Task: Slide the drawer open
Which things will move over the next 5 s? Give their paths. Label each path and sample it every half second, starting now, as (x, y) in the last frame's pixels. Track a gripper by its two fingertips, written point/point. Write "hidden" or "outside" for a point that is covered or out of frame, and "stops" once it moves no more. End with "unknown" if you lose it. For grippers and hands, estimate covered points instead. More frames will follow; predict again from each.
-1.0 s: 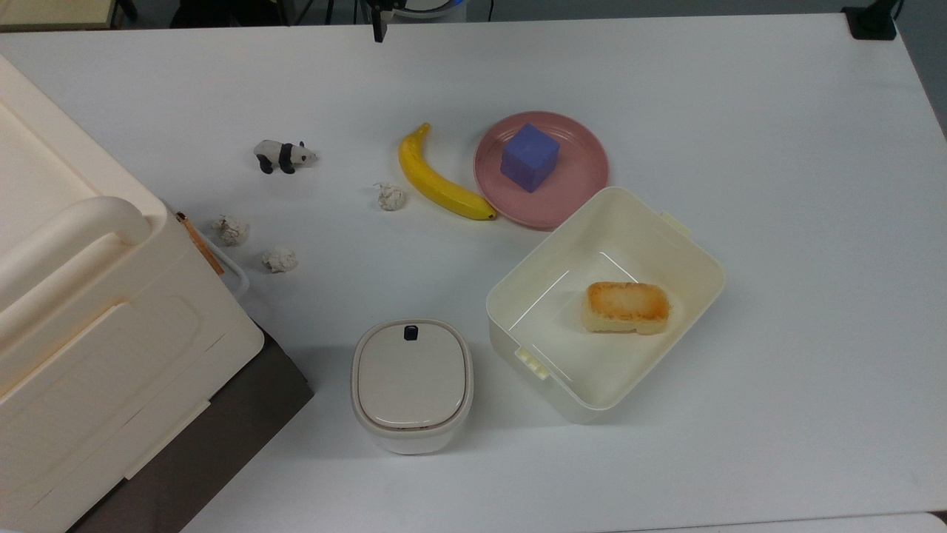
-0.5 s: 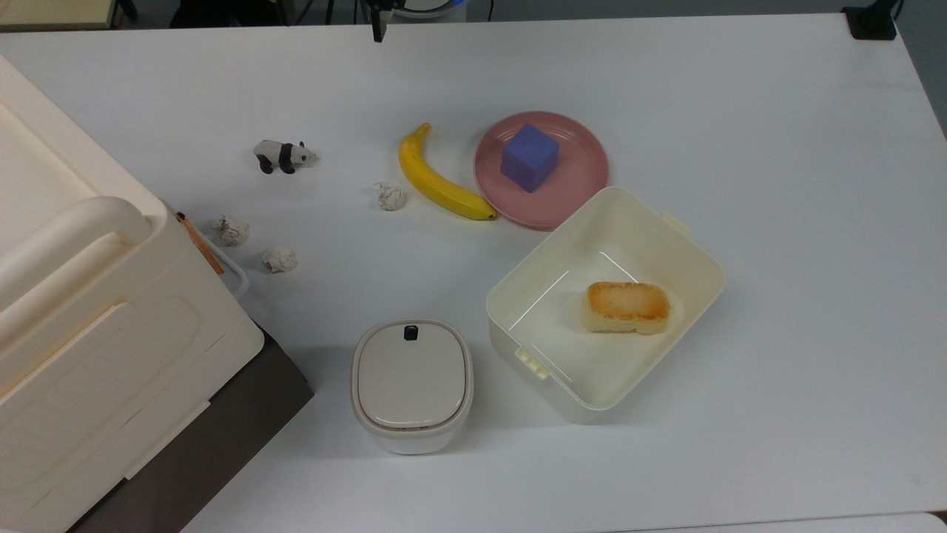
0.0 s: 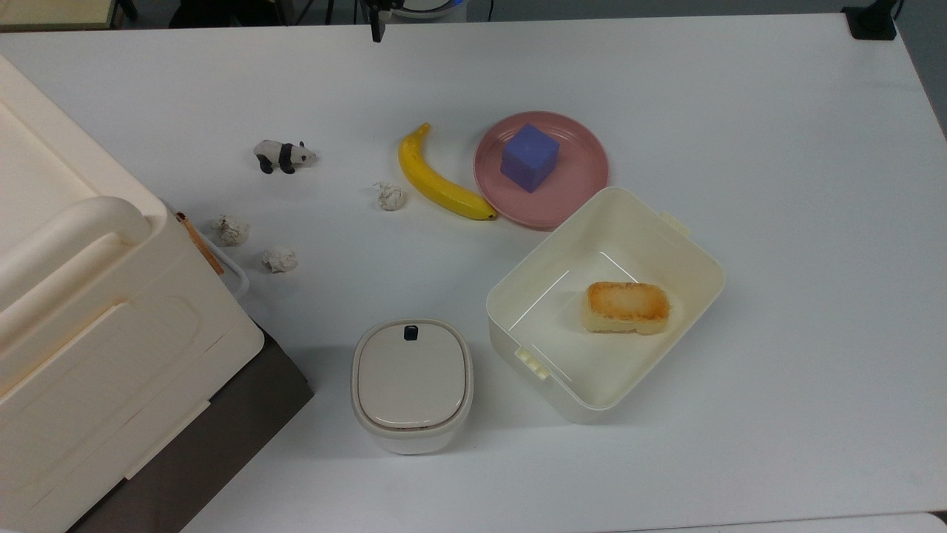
gripper: (292, 22)/(374, 35) (292, 22)/(373, 35) (292, 21)/(373, 34) (288, 15)/(370, 29) (278, 1)/(361, 16) (269, 7)/(354, 18) (230, 23)/(313, 2) (243, 109)/(313, 78) (232, 202)/(295, 171) (205, 229)/(271, 199) (185, 238)/(252, 211)

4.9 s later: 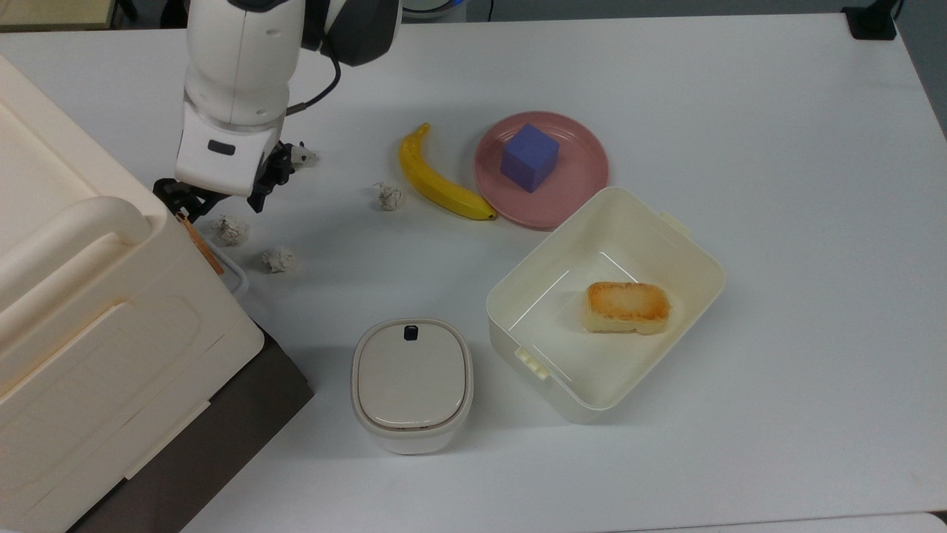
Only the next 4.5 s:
wooden drawer with white handle: (107, 318) (107, 318) (119, 308) (145, 288) (169, 269) (179, 261) stops
gripper: (186, 237)/(253, 210) (190, 243)/(255, 215) (221, 246)/(285, 219) (257, 231)/(318, 200) (285, 214)/(344, 181) (305, 194)/(364, 159) (294, 136)/(367, 110) (309, 44)/(394, 46) (322, 6)/(407, 10) (311, 16)/(396, 21)

